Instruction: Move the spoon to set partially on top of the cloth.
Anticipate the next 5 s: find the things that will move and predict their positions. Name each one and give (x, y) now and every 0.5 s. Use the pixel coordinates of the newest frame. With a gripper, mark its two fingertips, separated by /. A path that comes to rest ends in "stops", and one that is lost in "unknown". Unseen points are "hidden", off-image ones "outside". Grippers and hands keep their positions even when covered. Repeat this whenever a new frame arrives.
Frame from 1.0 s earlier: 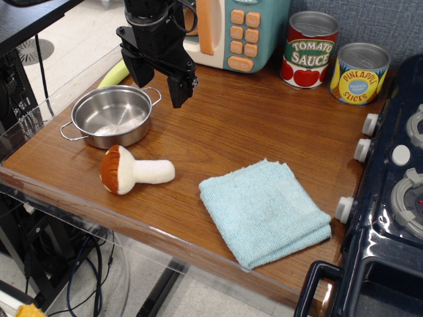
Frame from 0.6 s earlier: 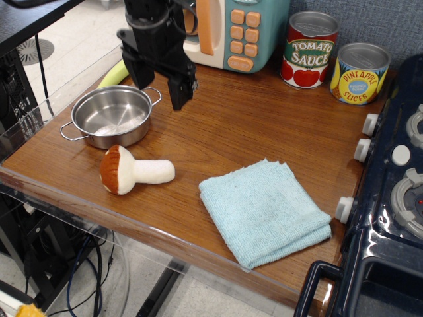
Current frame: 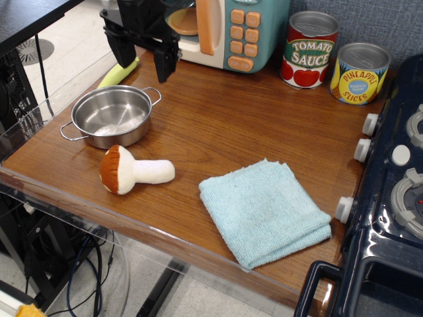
spoon with green handle: (104, 85) (104, 85) (104, 85) (102, 88) (102, 89) (100, 85) (90, 59) (112, 43) (190, 57) (270, 119) (282, 163)
small steel pot: (112, 117) (112, 117) (112, 117) (112, 117) (114, 118) (117, 119) (122, 122) stops
black robot gripper: (125, 66)/(163, 81) (103, 59)/(141, 70) (96, 67)/(133, 77) (102, 78)/(124, 83) (104, 81)/(122, 85) (101, 76)/(120, 80) (89, 46)/(110, 52) (113, 26)/(135, 33) (192, 40)/(217, 48) (272, 99)/(298, 112) (283, 146)/(306, 158)

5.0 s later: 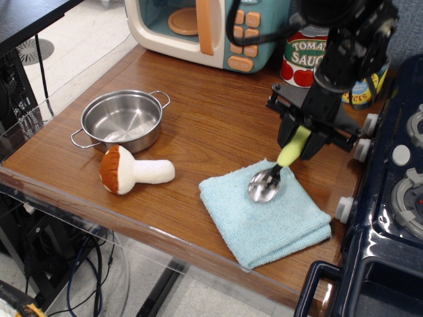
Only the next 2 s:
black robot gripper: (283, 146)/(306, 158) (273, 144)/(306, 161) (262, 143)/(307, 164) (260, 97)/(308, 115) (254, 67)/(306, 83)

